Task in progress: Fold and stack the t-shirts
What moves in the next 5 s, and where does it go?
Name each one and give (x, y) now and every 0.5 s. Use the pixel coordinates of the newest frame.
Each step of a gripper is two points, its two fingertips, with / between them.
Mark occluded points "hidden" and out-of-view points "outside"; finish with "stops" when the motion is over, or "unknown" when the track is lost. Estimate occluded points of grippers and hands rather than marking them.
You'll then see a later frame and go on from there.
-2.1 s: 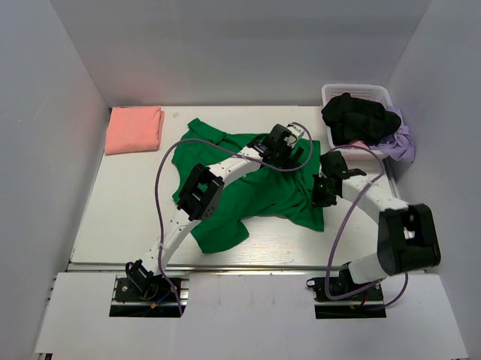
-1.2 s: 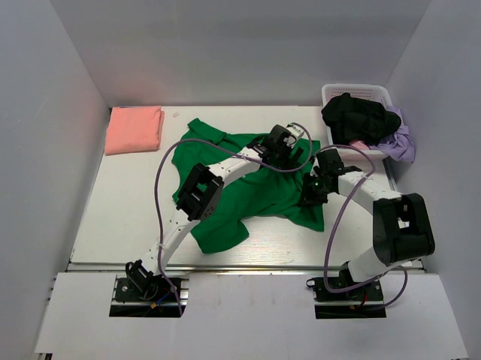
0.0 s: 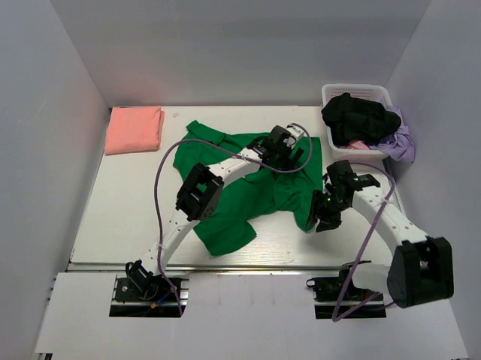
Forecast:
robot's left gripper: (275, 158)/(292, 169) (275, 158)/(292, 169) (275, 158)/(292, 169) (275, 158)/(292, 169) (270, 163)/(286, 176) (229, 189)/(250, 198) (209, 248)/(231, 254) (197, 156)/(222, 155) (181, 129)/(202, 128) (187, 132)/(199, 131) (193, 130)/(197, 130)
robot's right gripper: (306, 227)/(316, 230) (303, 228)/(306, 229) (327, 217)/(327, 217) (346, 233)/(363, 238) (316, 205)/(338, 212) (318, 215)/(340, 223) (320, 211)/(341, 220) (301, 158)/(321, 163) (292, 130)/(312, 134) (297, 127)/(317, 131) (298, 136)/(318, 139)

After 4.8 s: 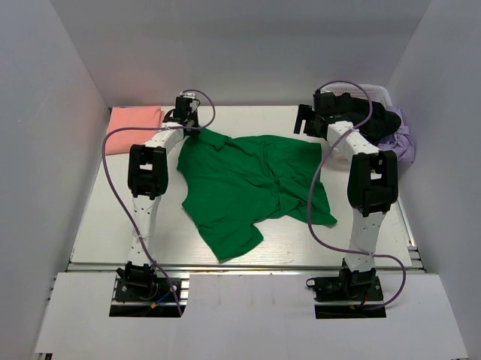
green t-shirt: (247, 187) (247, 187) (247, 187) (247, 184) (241, 165) (228, 126) (222, 146) (219, 168) (224, 181) (230, 194) (231, 197)
robot's left gripper: (193, 131)/(197, 131) (196, 130)/(196, 130) (194, 127)/(194, 127) (191, 121)/(191, 121) (174, 94)/(174, 94) (139, 73)/(139, 73) (78, 64)/(78, 64) (37, 86)/(37, 86) (141, 82)/(141, 82) (182, 121)/(202, 120) (179, 112)/(200, 111)
robot's right gripper: (298, 130)/(319, 134) (297, 137)/(318, 140) (298, 142)/(318, 147) (306, 143)/(306, 143) (314, 112)/(314, 112) (338, 95)/(338, 95) (373, 94)/(373, 94) (392, 129)/(392, 129) (337, 131)/(337, 131) (286, 129)/(304, 130) (284, 138)/(304, 139)

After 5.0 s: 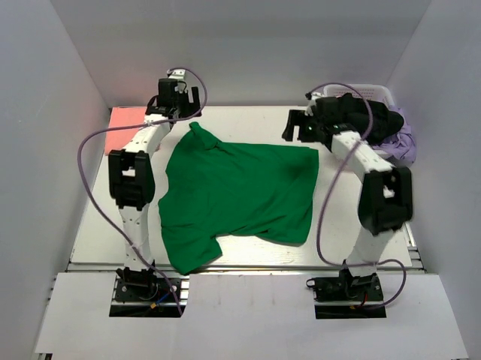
robot's left gripper: (180, 110)/(200, 109) (189, 163)/(209, 162) (188, 184)/(208, 182) (188, 184)/(207, 182) (187, 184)/(207, 181) (187, 184)/(207, 181) (187, 184)/(206, 180) (186, 183)/(206, 179) (186, 182)/(206, 178) (186, 182)/(205, 178) (181, 190)/(201, 186)
robot's right gripper: (283, 136)/(303, 136) (299, 199)/(318, 204) (304, 232)/(315, 236) (303, 238)/(303, 238) (315, 215)/(315, 215) (306, 224)/(314, 227) (309, 223)/(309, 223) (333, 213)/(333, 213) (330, 214)/(330, 214) (334, 231)/(343, 233) (310, 209)/(328, 212)

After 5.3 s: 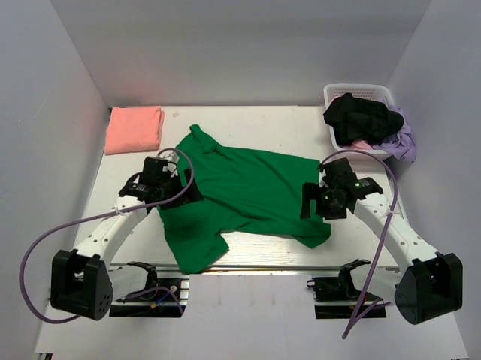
green t-shirt: (235, 198) (235, 198) (235, 198) (235, 197) (238, 193) (247, 186) (258, 183) (257, 181) (250, 170) (240, 165) (238, 156)
robot's left gripper: (181, 204)/(203, 198) (176, 262)/(197, 256) (182, 263)/(202, 259) (182, 266)/(196, 265) (199, 240)/(199, 240) (200, 185)/(200, 185) (202, 152)/(202, 152) (198, 143)/(198, 143) (181, 124)/(181, 124) (184, 104)/(184, 104) (192, 107)/(192, 107)
robot's right gripper: (301, 217)/(324, 218) (307, 232)/(331, 237) (306, 230)/(328, 237) (302, 231)/(324, 239) (301, 232)/(320, 238) (303, 236)/(322, 243) (304, 240)/(312, 243) (308, 216)/(308, 216) (332, 187)/(332, 187) (323, 175)/(323, 175) (313, 136)/(313, 136)

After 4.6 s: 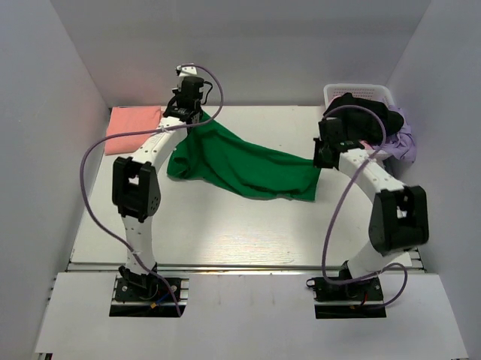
green t-shirt: (238, 164) (239, 148) (239, 118) (229, 128) (221, 169) (224, 175) (227, 180) (229, 185) stops
robot's left gripper: (186, 105)/(186, 105) (189, 106)/(189, 106) (132, 57)/(132, 57) (98, 54)/(98, 54) (31, 99)/(31, 99) (125, 91)/(125, 91) (187, 136)/(187, 136) (177, 114)/(195, 111) (178, 118)/(197, 113) (198, 154)/(215, 152) (198, 157)/(215, 154)
robot's right gripper: (320, 165)/(320, 165) (316, 130)/(316, 130) (352, 94)/(352, 94) (394, 90)/(394, 90) (432, 135)/(432, 135) (374, 143)/(374, 143) (316, 172)/(316, 172) (306, 140)/(310, 141) (295, 150)/(311, 152) (297, 172)/(306, 173) (298, 169)/(306, 169)

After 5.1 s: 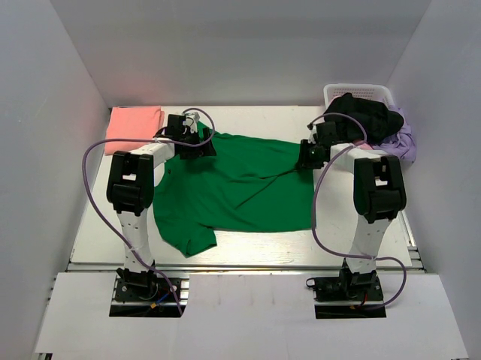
robot's right gripper: (297, 167)/(304, 167) (299, 159)/(299, 159) (309, 142)/(309, 142) (293, 141)/(297, 142) (289, 157)/(301, 157) (290, 159)/(299, 159) (284, 152)/(289, 152) (283, 151)/(283, 151) (293, 157)/(293, 157) (286, 163)/(292, 161) (279, 156)/(285, 154)

